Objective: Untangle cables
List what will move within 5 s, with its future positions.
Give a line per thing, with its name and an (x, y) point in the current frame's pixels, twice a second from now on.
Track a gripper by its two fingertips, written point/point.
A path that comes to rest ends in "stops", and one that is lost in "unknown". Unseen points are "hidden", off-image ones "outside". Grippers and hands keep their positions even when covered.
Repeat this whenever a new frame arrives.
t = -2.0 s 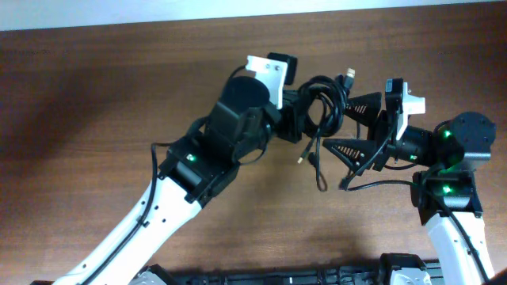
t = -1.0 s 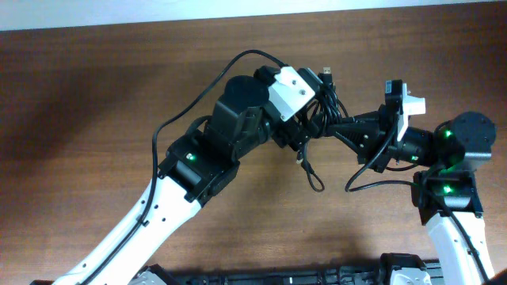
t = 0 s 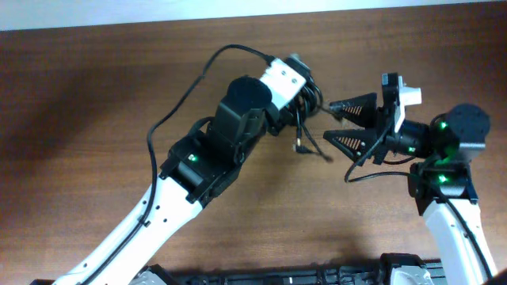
tangled black cables: (306, 105) (311, 103) (316, 101) (320, 103) (329, 108) (338, 113) (336, 111) (327, 108) (304, 93) (315, 104) (318, 104)
robot's left gripper: (282, 76)/(283, 76) (289, 79)/(290, 80) (281, 73)/(283, 73) (296, 85)/(297, 86) (315, 91)/(316, 92) (317, 94)/(318, 95) (311, 92)/(312, 93) (306, 92)/(307, 92) (278, 75)/(280, 75) (293, 85)/(294, 85) (281, 78)/(282, 79)
robot's right gripper: (326, 132)/(330, 106) (327, 132)/(329, 107) (328, 146)/(327, 117) (328, 148)/(327, 116) (329, 149)/(327, 116) (328, 131)/(328, 124) (328, 125)/(328, 123) (327, 121)/(327, 120) (327, 145)/(327, 109) (327, 143)/(328, 107) (328, 153)/(326, 112)

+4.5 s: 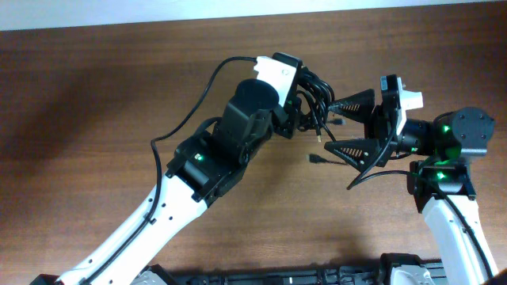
tangled black cables: (315, 104) (318, 104) (320, 105) (322, 105) (325, 108) (329, 111) (330, 109) (315, 93) (300, 82) (309, 91) (302, 88)
robot's left gripper: (293, 85)/(294, 85) (281, 78)/(282, 79) (295, 85)/(297, 85) (301, 83)/(302, 84) (306, 86)/(307, 86) (309, 88)/(310, 89) (309, 88)/(311, 88) (289, 70)/(290, 71) (278, 66)/(279, 67) (289, 73)/(290, 73) (260, 59)/(261, 59)
robot's right gripper: (327, 143)/(328, 107) (328, 153)/(326, 112) (327, 150)/(328, 101) (326, 139)/(329, 96) (324, 132)/(328, 94) (325, 116)/(326, 100) (325, 112)/(326, 109) (325, 117)/(325, 115) (325, 131)/(325, 99) (325, 104)/(333, 82) (329, 85)/(339, 71)

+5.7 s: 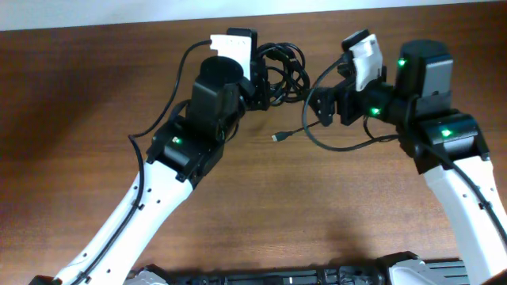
tangled black cables: (285, 79) (295, 82) (293, 82) (292, 82) (286, 82) (273, 85) (260, 87) (258, 94) (272, 106) (286, 119) (296, 119)
robot's left gripper: (262, 62)/(263, 62) (273, 69)/(274, 69) (271, 72)/(272, 72) (280, 70)/(281, 70) (268, 70)/(269, 70) (219, 58)/(220, 58) (219, 63)/(221, 63) (242, 77)/(243, 78) (270, 98)/(270, 99) (287, 106)/(288, 107) (248, 73)/(286, 99)
robot's right gripper: (303, 92)/(337, 70) (310, 86)/(349, 66) (310, 82)/(350, 64) (313, 85)/(353, 69) (312, 83)/(353, 68) (319, 87)/(360, 74) (300, 104)/(334, 82) (288, 123)/(311, 92) (284, 125)/(301, 88) (292, 107)/(293, 106) (306, 87)/(306, 87)

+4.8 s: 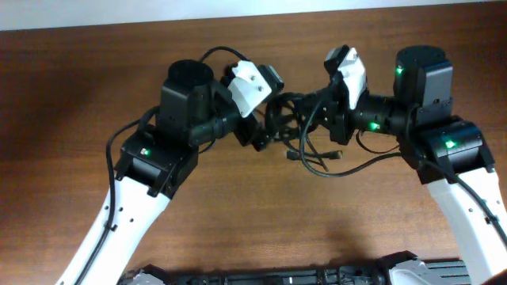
tangled black cables: (295, 127) (298, 108) (290, 109) (273, 131) (270, 141) (270, 141) (267, 133) (265, 136) (269, 137) (273, 141) (273, 147)
robot's left gripper: (265, 77)/(293, 115) (245, 79)/(286, 90) (234, 64)/(274, 84) (216, 81)/(239, 106) (234, 98)/(255, 128) (251, 115)/(258, 125) (231, 103)/(231, 103) (188, 106)/(217, 80) (212, 73)/(247, 97) (225, 82)/(248, 125) (233, 98)/(246, 148)
robot's right gripper: (299, 101)/(299, 101) (307, 74)/(307, 74) (299, 90)/(299, 90) (287, 121)/(287, 120) (287, 130)/(287, 129) (287, 132)/(287, 131) (285, 125)/(285, 124) (286, 127)/(286, 126) (295, 117)/(295, 116) (296, 118)/(296, 117) (297, 124)/(297, 123)

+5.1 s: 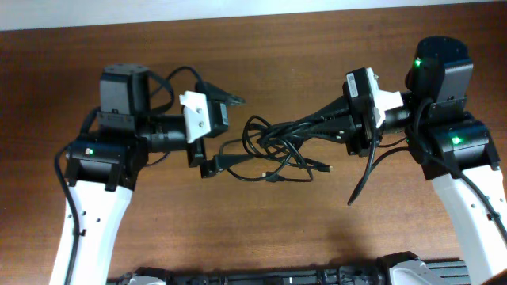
tangled black cables: (273, 148) (263, 159) (264, 158) (264, 160) (260, 165) (249, 144) (238, 123) (239, 127) (247, 140) stops
robot's left gripper: (243, 102)/(252, 154) (248, 108)/(254, 148) (240, 108)/(250, 149) (244, 105)/(251, 138) (267, 123)/(269, 146) (267, 117)/(267, 117) (224, 81)/(224, 81) (200, 112)/(206, 97) (177, 112)/(207, 88) (181, 91)/(219, 107) (216, 102)/(243, 130)
robot's right gripper: (298, 127)/(298, 126) (286, 142)/(286, 141) (286, 142)/(286, 141) (283, 146)/(283, 145) (280, 151)/(280, 150) (278, 146)/(278, 145) (276, 137)/(276, 137) (274, 131)/(274, 130) (276, 137)/(275, 137) (276, 136)/(275, 135) (279, 141)/(279, 141)

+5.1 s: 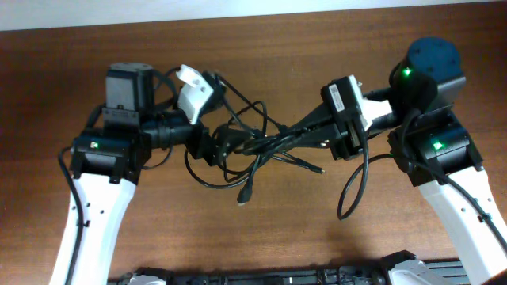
tangled black cables: (246, 142) (248, 137) (248, 134) (250, 142) (256, 135) (261, 117) (262, 117) (261, 117) (260, 117) (256, 116) (253, 115)
robot's left gripper: (224, 104)/(249, 135) (239, 101)/(250, 112) (217, 100)/(226, 99) (216, 104)/(236, 97) (201, 89)/(232, 90) (199, 74)/(233, 97) (215, 78)/(240, 112) (222, 79)/(243, 116) (230, 79)/(250, 119) (249, 95)/(257, 115) (252, 97)/(252, 98)
robot's right gripper: (280, 141)/(279, 140) (280, 140)/(280, 139) (279, 137)/(279, 137) (280, 139)/(279, 138) (277, 121)/(277, 120) (272, 90)/(272, 89) (273, 84)/(273, 84) (283, 73)/(283, 73) (273, 82)/(273, 82) (264, 95)/(264, 95) (263, 114)/(261, 82)

